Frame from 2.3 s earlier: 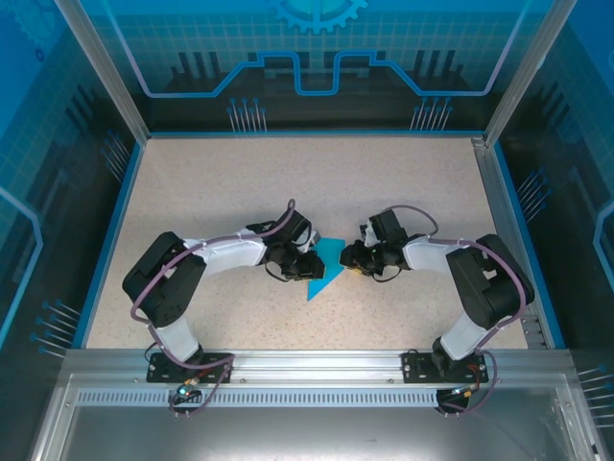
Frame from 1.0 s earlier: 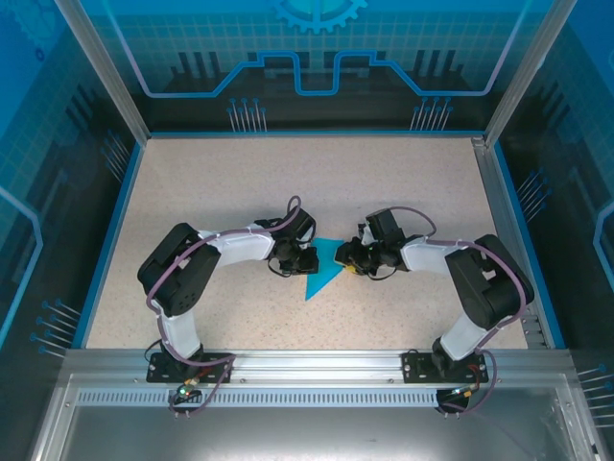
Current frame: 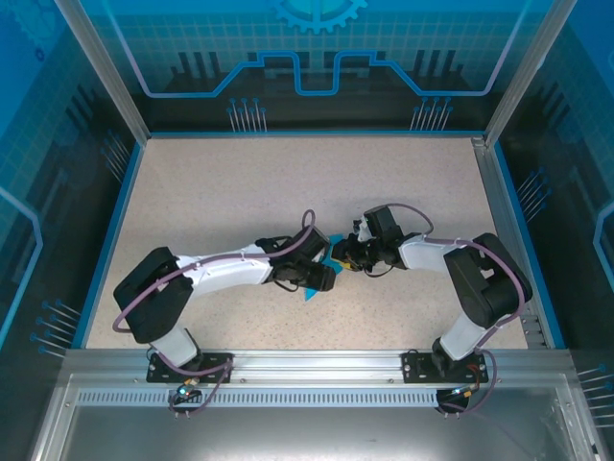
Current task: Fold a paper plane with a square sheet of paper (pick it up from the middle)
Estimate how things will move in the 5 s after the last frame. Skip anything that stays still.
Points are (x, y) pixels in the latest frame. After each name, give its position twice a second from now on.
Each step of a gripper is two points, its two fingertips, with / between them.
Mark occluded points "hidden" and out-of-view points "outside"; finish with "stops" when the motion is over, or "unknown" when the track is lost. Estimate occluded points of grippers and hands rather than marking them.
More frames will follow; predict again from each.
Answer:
robot's left gripper: (314, 278)/(328, 282) (307, 284)/(323, 290) (309, 284)/(317, 287) (312, 285)/(314, 286) (309, 284)/(310, 284) (311, 283)/(315, 283) (311, 283)/(315, 284) (308, 281)/(321, 285) (307, 281)/(318, 285) stops
robot's right gripper: (331, 257)/(336, 261) (330, 255)/(334, 259) (330, 256)/(335, 259) (332, 257)/(338, 261) (339, 249)/(346, 253) (325, 262)/(333, 265) (317, 255)/(327, 259) (317, 256)/(324, 258) (319, 257)/(325, 260) (319, 257)/(326, 260) (323, 252)/(332, 256)

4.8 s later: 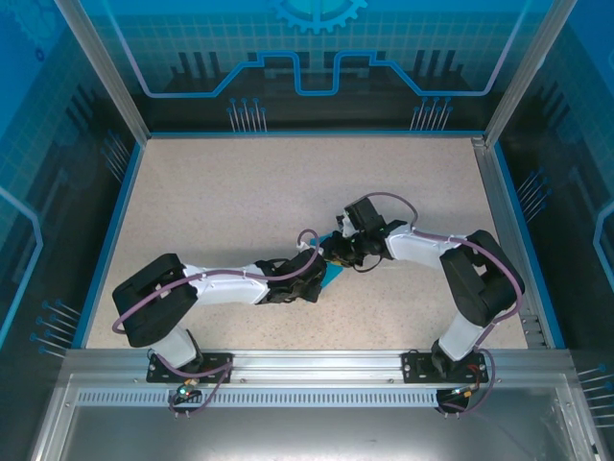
robot's left gripper: (312, 283)/(314, 284) (310, 283)/(312, 283) (313, 285)/(315, 285) (313, 285)/(315, 285) (310, 286)/(314, 286) (309, 289)/(309, 289) (309, 290)/(309, 290) (306, 291)/(311, 290) (307, 294)/(310, 293) (312, 295)/(314, 294) (314, 303)/(317, 302)
robot's right gripper: (320, 256)/(327, 259) (328, 249)/(338, 253) (322, 264)/(325, 265) (314, 263)/(316, 264) (315, 264)/(317, 265) stops

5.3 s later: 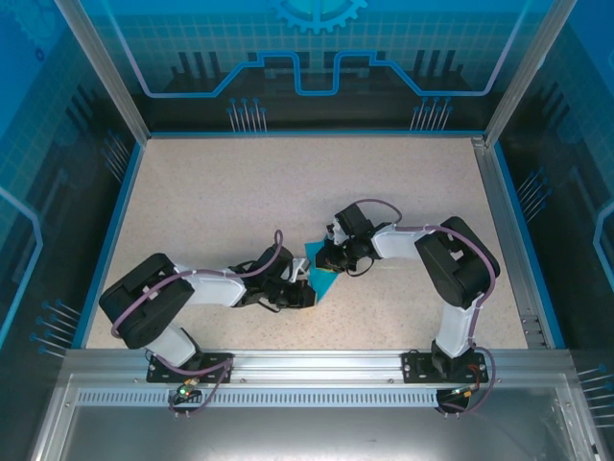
robot's left gripper: (315, 303)/(316, 303) (312, 304)/(319, 304) (313, 289)/(319, 288) (318, 288)/(323, 286) (320, 294)/(325, 293) (319, 299)/(321, 298) stops
robot's right gripper: (317, 267)/(319, 268) (317, 267)/(319, 268) (317, 267)/(319, 268) (317, 268)/(319, 269) (317, 268)/(319, 269) (317, 268)/(319, 269) (320, 258)/(322, 259) (315, 261)/(317, 261) (317, 266)/(318, 266) (321, 249)/(323, 249) (326, 235)/(328, 236)

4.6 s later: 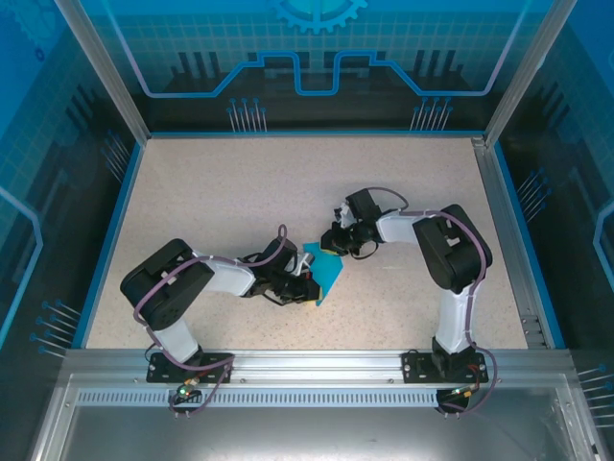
robot's left gripper: (320, 299)/(320, 299) (320, 299)/(320, 299) (319, 300)/(319, 300) (319, 300)/(319, 300) (315, 290)/(319, 289) (318, 290)/(322, 289) (313, 299)/(318, 297) (313, 311)/(319, 309) (305, 273)/(310, 271) (318, 278)/(322, 276) (317, 282)/(319, 282)
robot's right gripper: (321, 248)/(323, 249) (327, 234)/(329, 235) (334, 225)/(335, 226) (321, 259)/(321, 259) stops

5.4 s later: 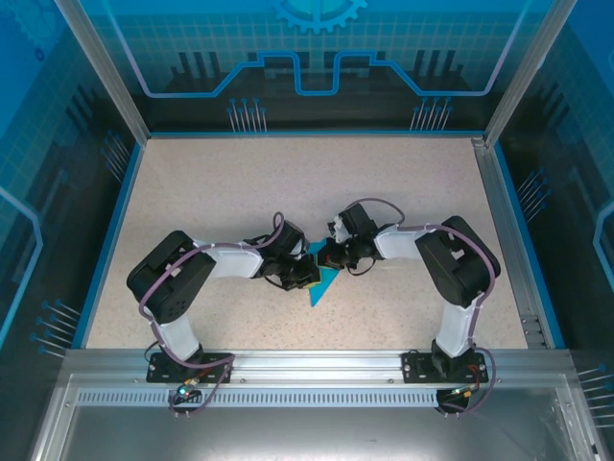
robot's left gripper: (318, 282)/(318, 282) (318, 283)/(318, 283) (318, 282)/(318, 282) (317, 282)/(318, 282) (310, 289)/(310, 288) (309, 289)/(310, 289) (309, 289)/(310, 289) (309, 289)/(310, 289) (308, 289)/(310, 289) (316, 270)/(320, 268) (312, 281)/(315, 280)
robot's right gripper: (317, 264)/(317, 264) (320, 257)/(320, 257) (326, 242)/(326, 242) (331, 233)/(331, 234) (326, 239)/(327, 239) (317, 262)/(318, 262) (327, 245)/(327, 245) (319, 239)/(320, 240) (317, 262)/(318, 263) stops

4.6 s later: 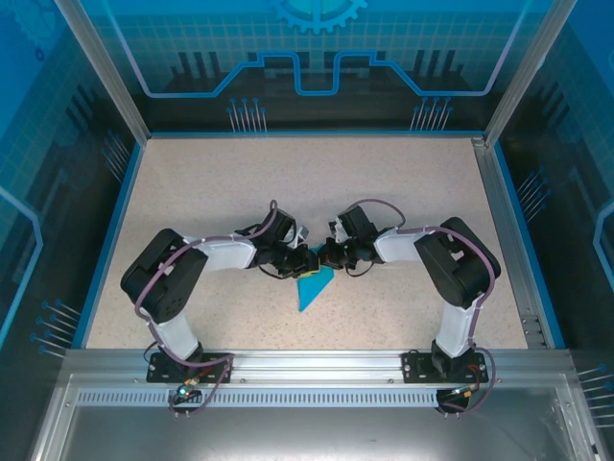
robot's left gripper: (315, 272)/(319, 270) (312, 281)/(315, 280) (311, 297)/(314, 297) (306, 304)/(310, 303) (299, 312)/(303, 311) (289, 287)/(295, 285) (297, 272)/(305, 270) (298, 272)/(305, 270) (298, 274)/(306, 272) (303, 273)/(310, 272) (308, 276)/(311, 276)
robot's right gripper: (318, 262)/(318, 262) (317, 262)/(318, 263) (317, 262)/(318, 262) (317, 262)/(318, 262) (317, 262)/(318, 263) (317, 260)/(321, 262) (328, 263)/(337, 265) (334, 268)/(342, 271) (335, 265)/(344, 268) (335, 258)/(345, 262) (319, 260)/(320, 260)

